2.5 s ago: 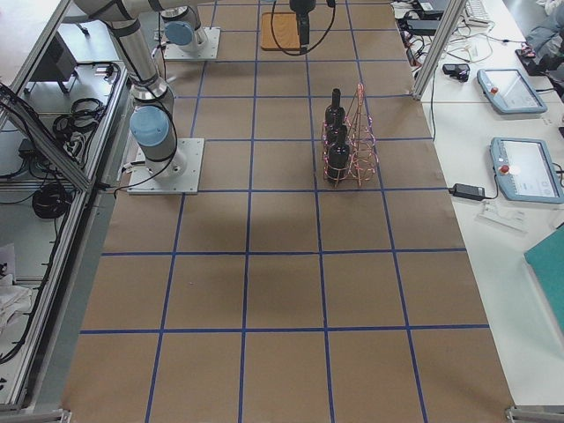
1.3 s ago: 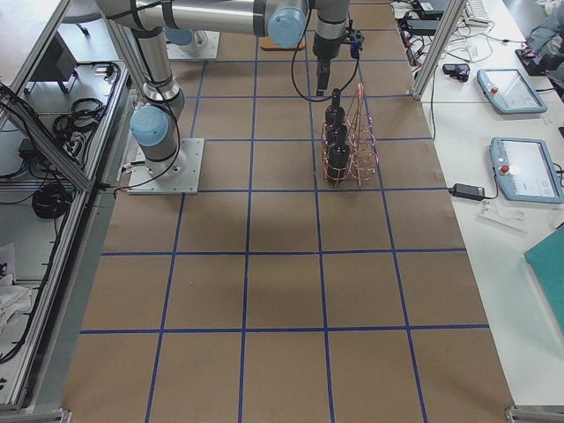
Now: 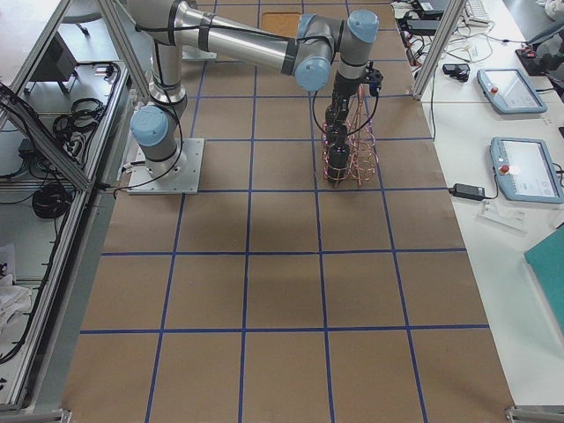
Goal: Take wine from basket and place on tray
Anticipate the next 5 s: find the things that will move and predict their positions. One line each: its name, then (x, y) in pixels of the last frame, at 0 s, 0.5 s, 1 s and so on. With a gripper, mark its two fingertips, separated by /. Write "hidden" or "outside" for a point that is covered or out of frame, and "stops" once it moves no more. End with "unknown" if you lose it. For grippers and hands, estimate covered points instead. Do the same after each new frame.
dark wine bottle: (337, 137) (337, 134) (324, 116) (310, 96) (300, 79) (295, 67) (291, 55) (287, 55) (284, 57) stops
right gripper: (339, 118)/(338, 112) (339, 113)/(338, 108) (328, 93)/(327, 89) (314, 72)/(314, 68) (303, 55)/(303, 51) (297, 44)/(297, 41) (290, 34)/(290, 31) (287, 35)/(287, 30) (284, 37)/(284, 32) (292, 44)/(292, 39) (306, 55)/(306, 49)

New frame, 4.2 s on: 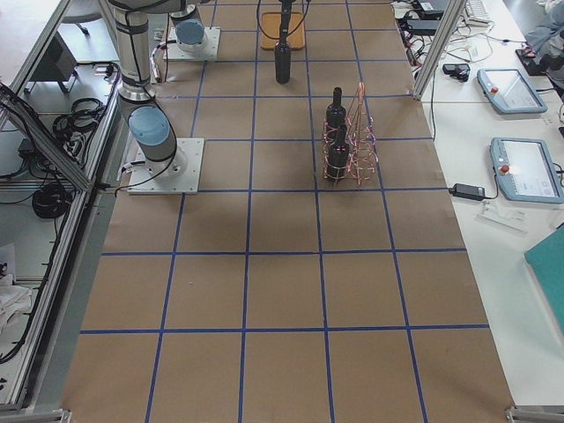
dark wine bottle: (283, 58) (283, 58) (283, 58) (283, 58) (283, 58) (283, 58) (284, 57) (289, 45) (295, 33) (290, 20) (285, 9)
right gripper: (283, 38)/(283, 33) (298, 48)/(298, 43) (307, 56)/(307, 51) stops
left gripper: outside outside outside outside (279, 33)/(279, 28) (280, 33)/(280, 29) (282, 32)/(282, 29) (288, 22)/(288, 18) (294, 11)/(294, 7) outside outside

